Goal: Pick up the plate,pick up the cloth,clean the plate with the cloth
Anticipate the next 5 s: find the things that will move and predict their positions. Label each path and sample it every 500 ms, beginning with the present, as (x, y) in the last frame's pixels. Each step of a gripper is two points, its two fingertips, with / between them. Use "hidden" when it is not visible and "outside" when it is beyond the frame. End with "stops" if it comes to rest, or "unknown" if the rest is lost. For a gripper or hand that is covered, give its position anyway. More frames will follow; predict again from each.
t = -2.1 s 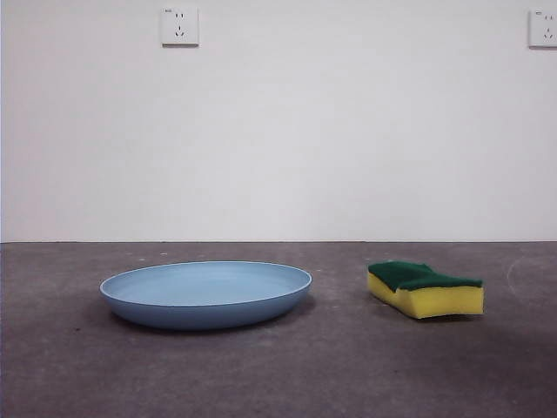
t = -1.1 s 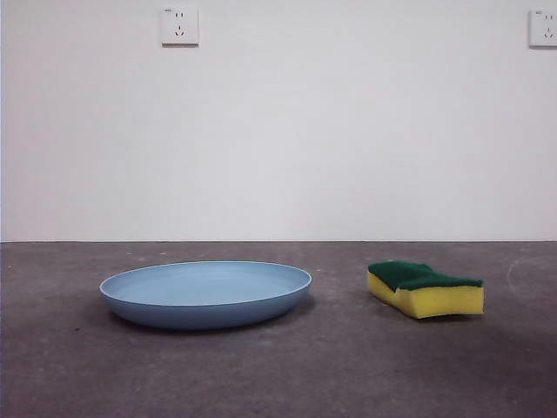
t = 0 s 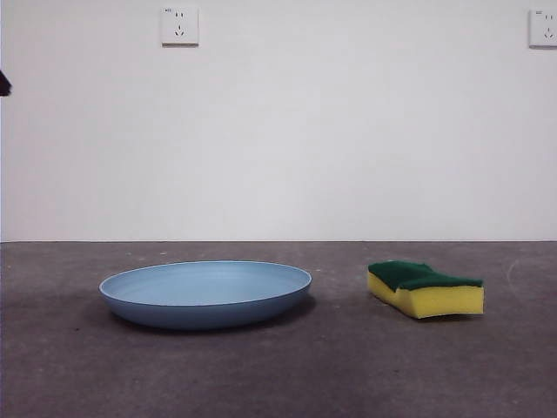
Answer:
blue plate: (205, 294) (205, 294) (205, 294) (207, 295) (209, 267) (189, 174) (188, 167) (193, 178) (276, 176) (291, 166) (304, 154)
yellow and green sponge: (425, 290) (425, 290) (425, 290) (425, 290) (425, 290) (425, 290) (412, 253) (390, 194) (286, 119) (302, 176) (319, 140)
left gripper: (8, 94)/(10, 87) (21, 152)/(45, 139) (77, 243)/(127, 220) (104, 291)/(145, 279) (129, 255)/(139, 257) (117, 149)/(126, 152) (115, 141)/(124, 143) (121, 149)/(130, 151) (193, 145)/(203, 147) (206, 134)/(215, 137) (214, 133)/(223, 135)
right gripper: outside (523, 118)/(555, 137) (507, 110)/(555, 137) (499, 108)/(553, 136) (463, 123)/(519, 149) (399, 223)/(451, 230) (388, 240)/(426, 237) (386, 187)/(403, 181) (285, 111)/(301, 107) (301, 159)/(320, 154) (315, 137)/(331, 130)

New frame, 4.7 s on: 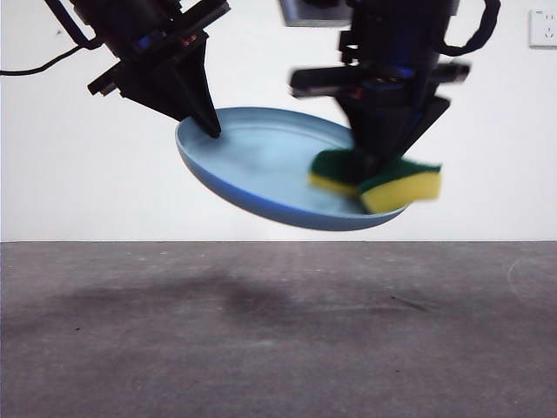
blue plate: (294, 169) (310, 146) (295, 159) (243, 182) (201, 228) (199, 293) (204, 294) stops
yellow and green sponge: (374, 179) (288, 117) (388, 166) (350, 105) (348, 47) (410, 34) (408, 137) (413, 261) (417, 293) stops
left gripper: (209, 135)/(218, 137) (217, 131)/(226, 134) (208, 130)/(217, 132) (167, 147)/(176, 149) (133, 197)/(143, 198) (123, 271)/(149, 273) (108, 163)/(157, 158) (82, 33)/(130, 21) (64, 11)/(108, 0) (57, 18)/(100, 1) outside
right gripper: (366, 177)/(383, 169) (286, 113)/(301, 108) (376, 166)/(393, 159) (343, 103)/(359, 97) (343, 40)/(360, 36) (402, 25)/(420, 20) (404, 130)/(421, 125) (398, 257)/(434, 250) (387, 277)/(452, 272) (408, 159)/(457, 164) outside

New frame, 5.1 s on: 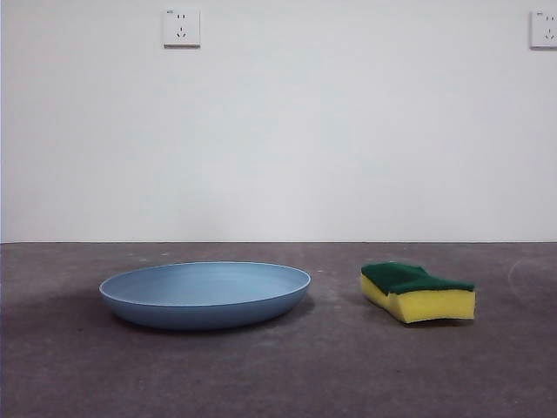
right gripper: outside (497, 32)/(501, 36) (509, 73)/(514, 80) (510, 73)/(514, 81) (510, 73)/(514, 81) (510, 73)/(514, 81) (510, 73)/(514, 81) (510, 73)/(514, 81) (510, 73)/(514, 81) outside outside

